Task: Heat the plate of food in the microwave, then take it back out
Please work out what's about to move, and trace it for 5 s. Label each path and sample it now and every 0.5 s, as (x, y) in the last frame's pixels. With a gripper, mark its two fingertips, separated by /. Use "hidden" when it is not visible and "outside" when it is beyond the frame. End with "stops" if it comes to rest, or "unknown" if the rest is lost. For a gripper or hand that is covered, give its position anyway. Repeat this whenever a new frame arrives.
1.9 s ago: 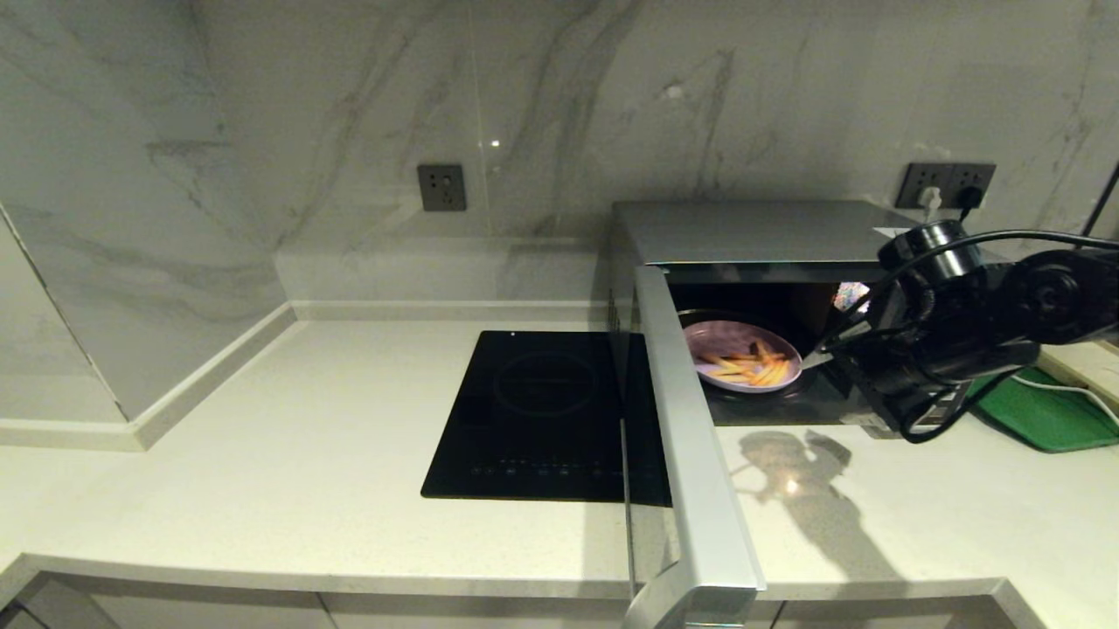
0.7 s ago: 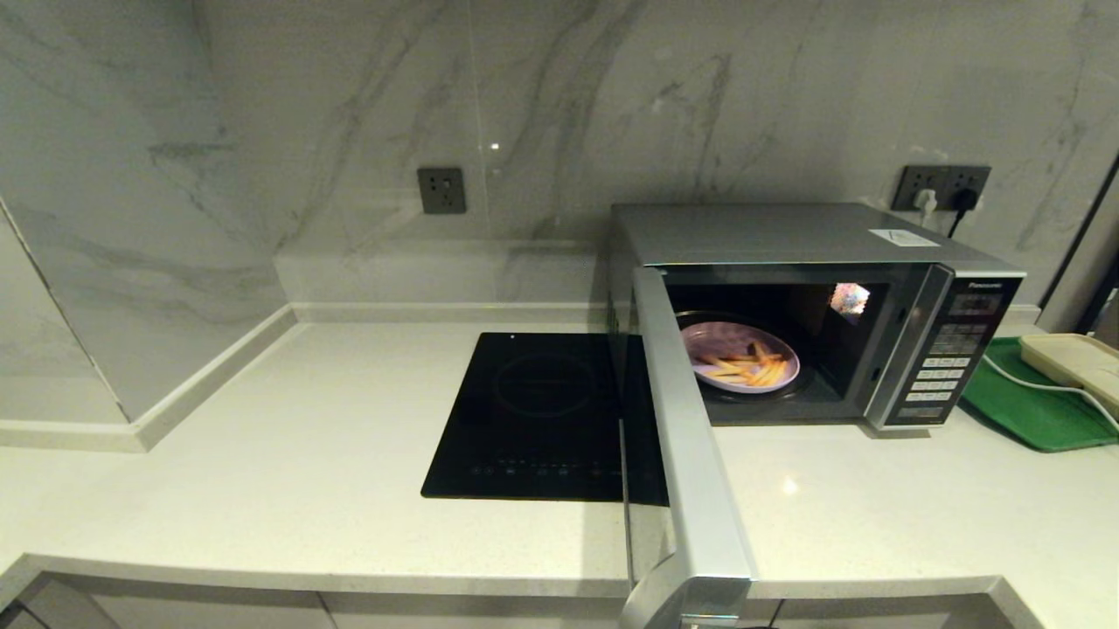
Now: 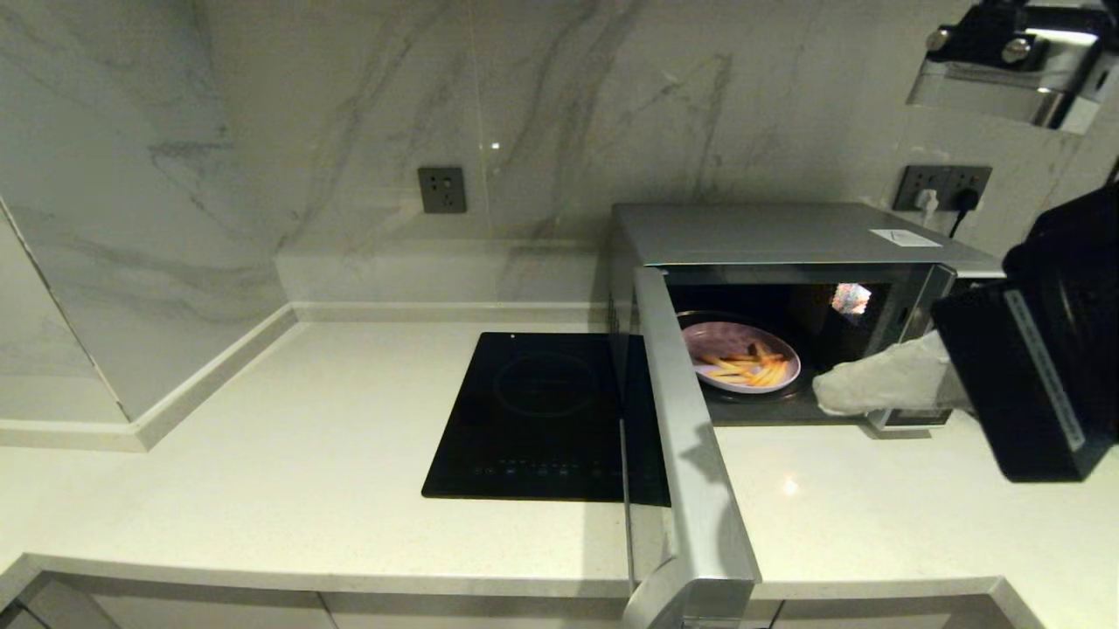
microwave door with dark glass and silver handle: (678, 480) (678, 480) (678, 480) (682, 481) (708, 482) (767, 479) (803, 466) (822, 439) (819, 401) (803, 371) (798, 364)
robot's right gripper: (829, 384)/(832, 383) (772, 468)/(775, 465) (644, 469)/(647, 467) (593, 472)/(597, 470) (654, 464)/(657, 462) (720, 464)/(723, 463) (840, 452)/(843, 452) (923, 426)/(926, 426) (934, 384)/(937, 385) (904, 358)/(906, 359) (908, 335)/(910, 336)

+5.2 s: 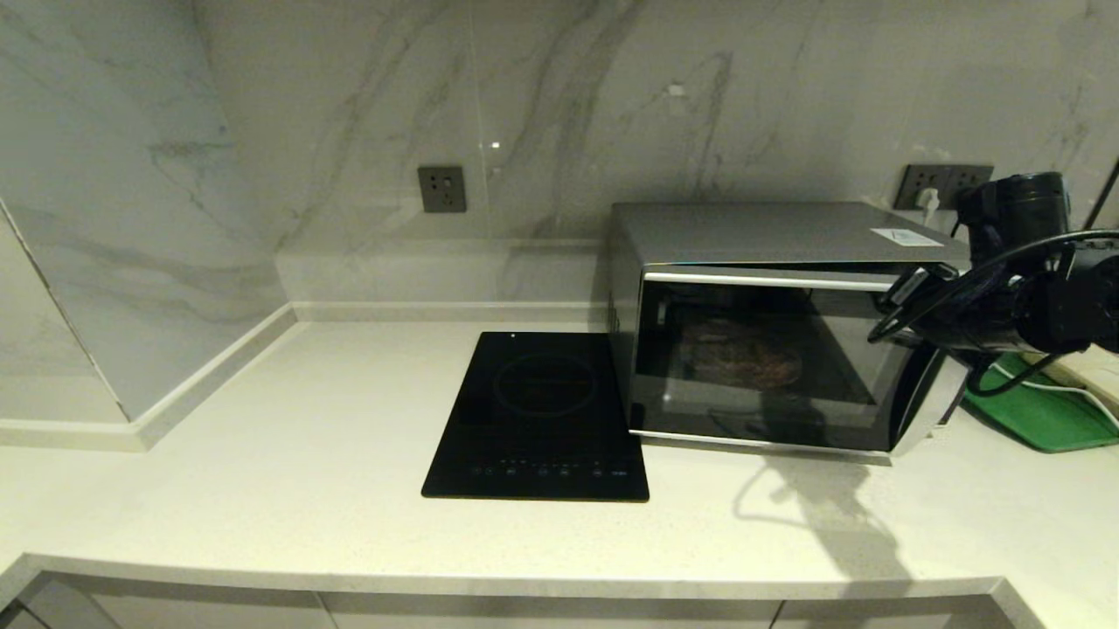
robot's right gripper: (903, 319)/(905, 320) (899, 303)/(901, 304) (897, 303)/(899, 304) (891, 295)/(893, 296) (887, 294)/(889, 295) (885, 288)/(886, 290) (895, 304)/(897, 305) (840, 336)/(842, 337) (766, 319)/(768, 320) (705, 320)/(707, 320) (680, 300)/(682, 301)

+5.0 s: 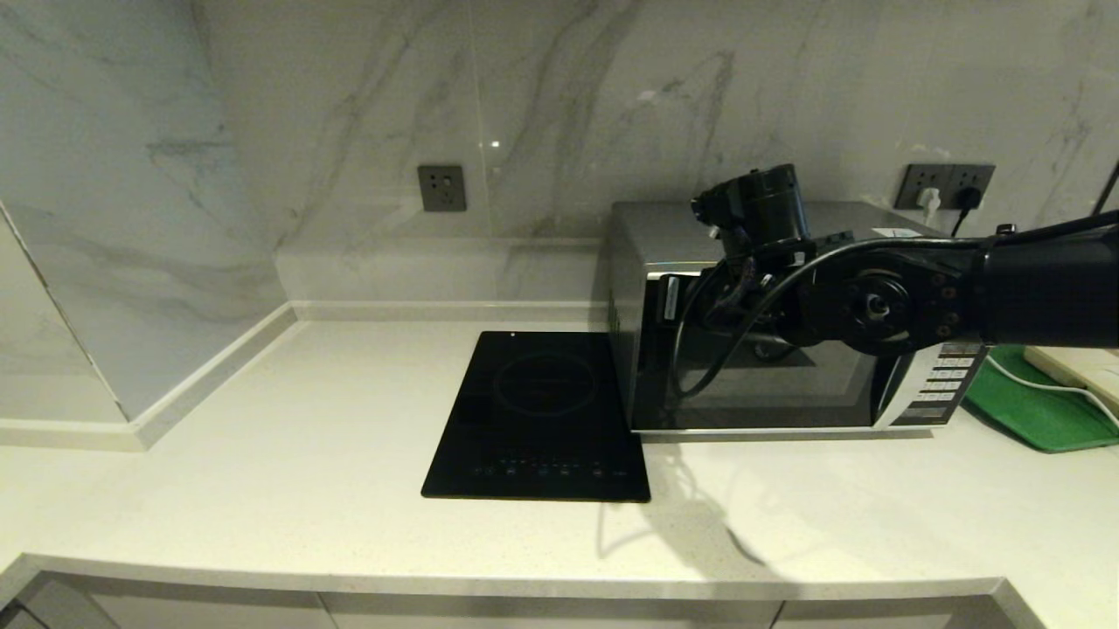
robot's right gripper: (680, 300)/(682, 301) (676, 286)/(678, 286) (677, 279)/(679, 279) (680, 271)/(682, 271) (744, 276)/(746, 277) (997, 356)/(999, 358) (1004, 456)/(1005, 458) (956, 465)/(956, 467) (932, 440)/(933, 441) (924, 413)/(924, 414) (919, 418)/(920, 419)

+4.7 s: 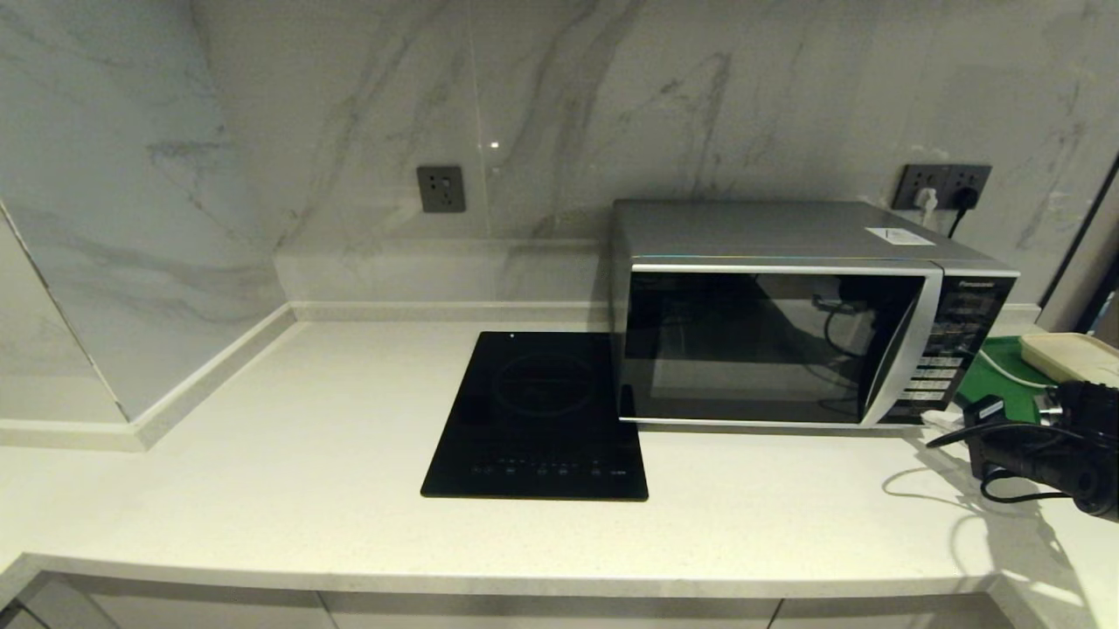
robot's right gripper: (921, 412)/(921, 414) (921, 426)/(921, 428) (966, 437)/(967, 439) outside outside outside outside outside outside outside outside

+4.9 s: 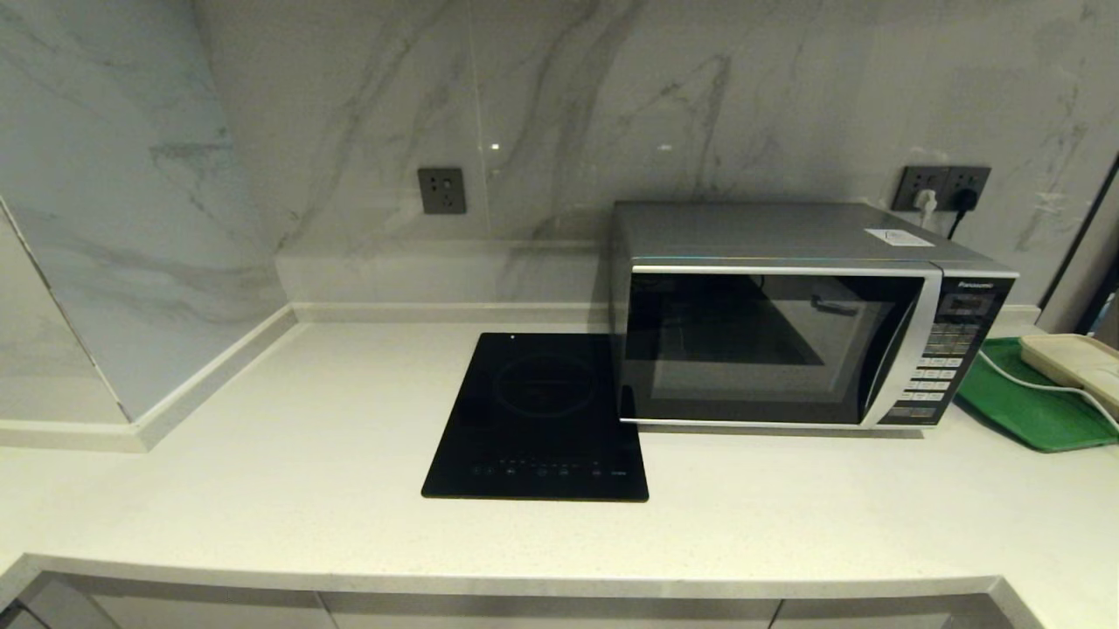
robot's right gripper: outside outside outside outside (1049, 210)/(1090, 211) (934, 297)/(1019, 314) (897, 357)/(988, 378) (879, 356)/(963, 376) (889, 357)/(971, 379) (903, 354)/(983, 379) (914, 359)/(993, 389)

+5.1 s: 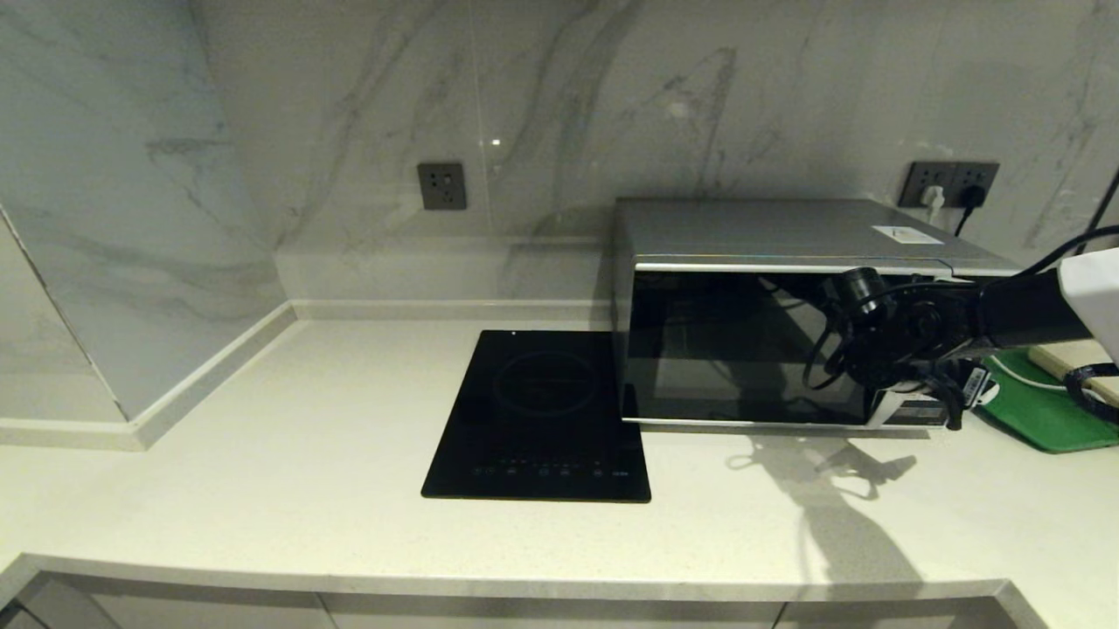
microwave door with dark glass and silver handle: (778, 346) (794, 357) (789, 354) (785, 351) (785, 351) (785, 351) (785, 351) (793, 357) (806, 375) (811, 387) (814, 396)
robot's right gripper: (916, 360)/(996, 390) (933, 378)/(1023, 413) (862, 370)/(946, 400) (914, 338)/(932, 345) (917, 246)/(919, 248) (897, 247)/(898, 249) (913, 264)/(914, 265) (929, 275)/(930, 276) (1033, 264)/(1035, 266) (1070, 309)/(1072, 311) (1006, 318)/(1008, 320)

